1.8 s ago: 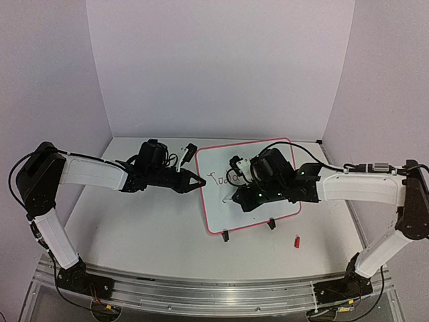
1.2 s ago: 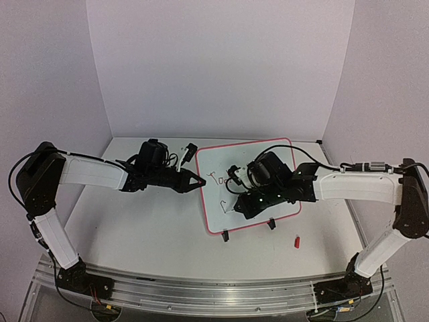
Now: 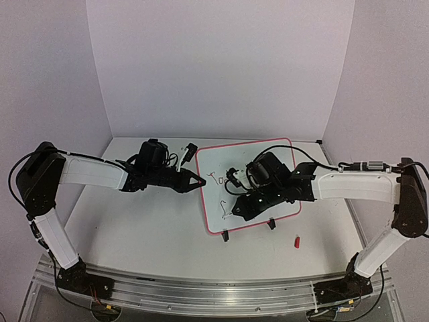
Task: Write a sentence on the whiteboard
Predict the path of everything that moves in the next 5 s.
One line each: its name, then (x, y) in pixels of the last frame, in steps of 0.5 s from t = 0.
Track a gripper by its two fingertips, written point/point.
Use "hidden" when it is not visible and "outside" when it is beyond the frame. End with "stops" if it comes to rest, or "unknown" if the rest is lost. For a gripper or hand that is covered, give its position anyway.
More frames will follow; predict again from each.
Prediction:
white marker with red tip: (234, 212) (233, 208) (233, 206) (234, 204) (237, 198) (239, 199) (239, 202) (239, 204) (240, 205) (242, 207) (242, 203)
robot's right gripper: (234, 212)/(235, 211) (234, 205)/(235, 204) (233, 204)/(234, 204) (237, 203)/(238, 202) (240, 198)/(241, 197) (240, 201)/(241, 200) (240, 203)/(241, 202) (239, 201)/(240, 201) (241, 205)/(242, 204) (243, 205)/(244, 204) (243, 201)/(244, 200)

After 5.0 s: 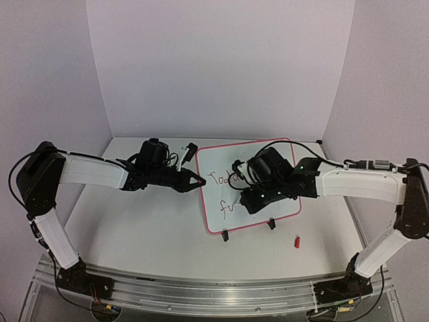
white marker with red tip: (242, 203) (243, 205) (245, 201) (246, 195) (245, 196) (245, 202) (247, 203) (248, 190) stops
robot's right gripper: (243, 201)/(244, 200) (243, 201)/(244, 201) (245, 205)/(246, 204) (247, 195)/(249, 194) (244, 194)/(245, 193) (246, 203)/(248, 203) (249, 204)/(250, 203) (248, 190)/(249, 190) stops

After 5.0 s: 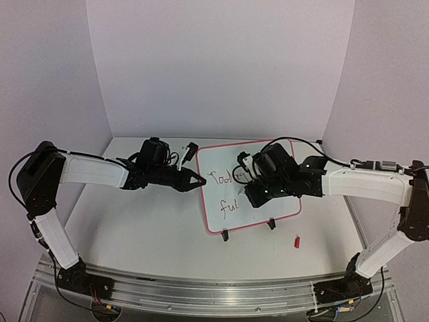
white marker with red tip: (247, 192) (247, 197) (249, 204) (252, 201) (261, 192) (261, 197) (259, 199) (262, 199) (263, 198) (262, 196) (262, 195)
robot's right gripper: (247, 192)/(248, 191) (248, 197)/(250, 196) (250, 204)/(252, 203) (253, 202)/(254, 201) (261, 193)/(262, 192) (262, 197)/(263, 196) (259, 198)/(261, 197) (263, 199)/(265, 199) (265, 197)/(267, 196) (264, 195)/(265, 195) (265, 192)/(266, 192)

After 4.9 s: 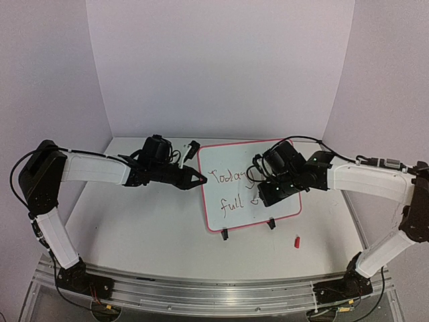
white marker with red tip: (261, 196) (267, 189) (270, 184) (268, 187) (270, 196) (270, 205) (268, 199) (267, 193) (267, 193) (270, 189) (269, 187)
robot's right gripper: (262, 195)/(263, 194) (272, 185)/(273, 185) (272, 185)/(273, 184) (270, 186)/(271, 186) (270, 194)/(271, 193) (270, 205)/(271, 204) (272, 197)/(274, 197) (267, 193)/(268, 192) (269, 192)/(270, 191) (270, 192)/(271, 191) (270, 188)/(272, 187)

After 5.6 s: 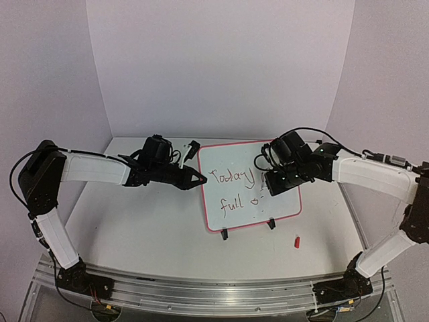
white marker with red tip: (268, 184) (267, 188) (271, 202) (270, 204) (274, 197) (276, 193) (276, 191) (279, 189) (281, 186) (280, 186) (280, 193)
robot's right gripper: (269, 185)/(271, 184) (268, 188)/(269, 188) (272, 202)/(273, 201) (269, 205)/(270, 204) (273, 197)/(274, 196) (278, 192)/(279, 192) (276, 191)/(278, 190) (282, 189)/(283, 189) (282, 186)/(284, 185) (281, 185)/(282, 185) (280, 192)/(281, 192)

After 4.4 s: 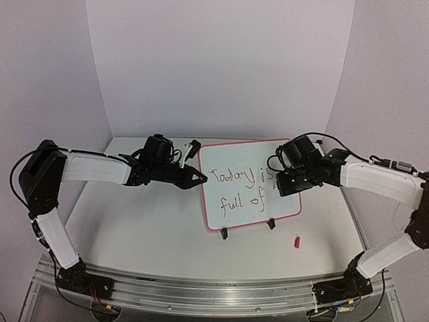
white marker with red tip: (280, 185) (280, 192) (280, 197) (284, 193) (283, 187) (283, 188) (283, 189) (283, 191) (282, 193) stops
robot's right gripper: (281, 185)/(282, 185) (280, 192)/(281, 191) (281, 196)/(283, 196) (285, 191)/(286, 191) (283, 187)/(285, 186) (283, 188)/(284, 187) (284, 190)/(285, 190) (283, 192)/(284, 191) stops

